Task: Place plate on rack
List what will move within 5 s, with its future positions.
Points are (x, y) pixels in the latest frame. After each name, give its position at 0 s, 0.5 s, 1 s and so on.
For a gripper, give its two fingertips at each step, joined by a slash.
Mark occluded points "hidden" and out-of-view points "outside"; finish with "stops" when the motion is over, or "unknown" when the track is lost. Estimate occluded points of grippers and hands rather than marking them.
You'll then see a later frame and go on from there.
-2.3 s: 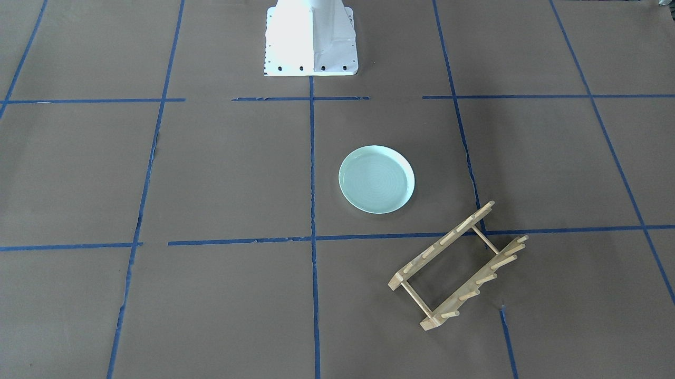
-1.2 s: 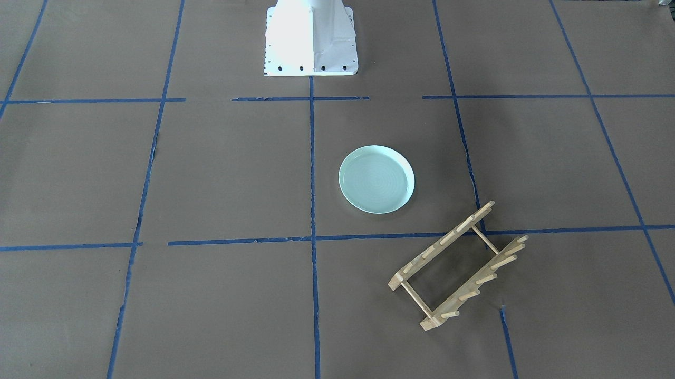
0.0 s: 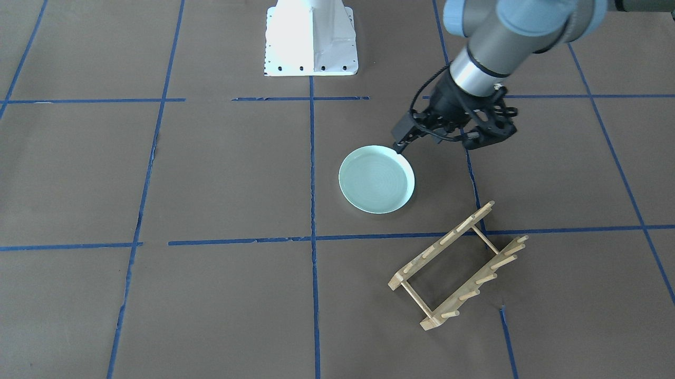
pale mint green plate: (377, 179) (377, 179) (377, 179) (377, 179) (377, 178) (377, 177) (377, 176) (381, 172) (404, 181) (428, 190) (476, 220)
robot's left gripper: (429, 142)/(394, 150) (376, 152)/(343, 163) (365, 170)/(332, 181) (366, 178)/(332, 188) (362, 184)/(330, 194) (353, 187)/(332, 193) (343, 189)/(340, 189) (345, 174)/(344, 175) (371, 171)/(370, 171) (427, 182)/(426, 182) (503, 210)/(503, 209)

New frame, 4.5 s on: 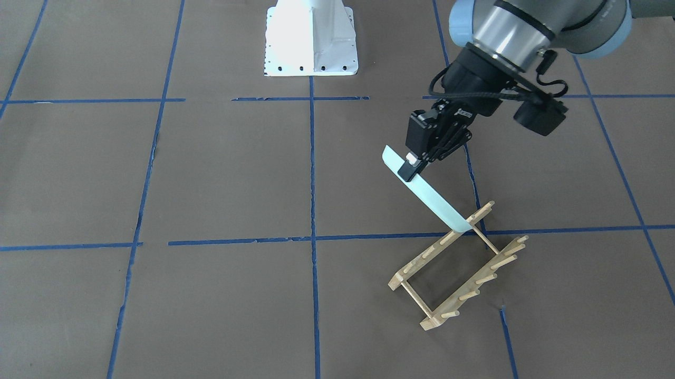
pale mint green plate: (427, 189) (475, 219) (508, 244) (508, 257) (489, 255) (476, 257) (473, 262) (470, 268) (465, 271) (460, 272) (459, 274)
robot's left gripper: (425, 182)/(424, 182) (502, 209)/(502, 208) (532, 223)/(532, 222) (506, 225)/(506, 224) (484, 225)/(484, 225) (482, 239)/(482, 238) (482, 246)/(482, 246) (476, 250)/(476, 250) (471, 257)/(471, 256) (458, 258)/(458, 258) (456, 262)/(455, 261)

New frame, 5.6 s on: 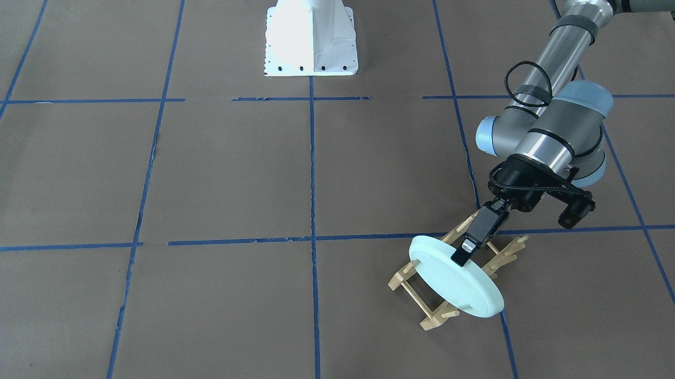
robot's left gripper: (456, 265)/(456, 264) (457, 265)/(455, 261) (476, 255)/(477, 239) (527, 255)/(516, 244) (598, 248)/(562, 246) outside/(653, 230) outside outside outside outside outside

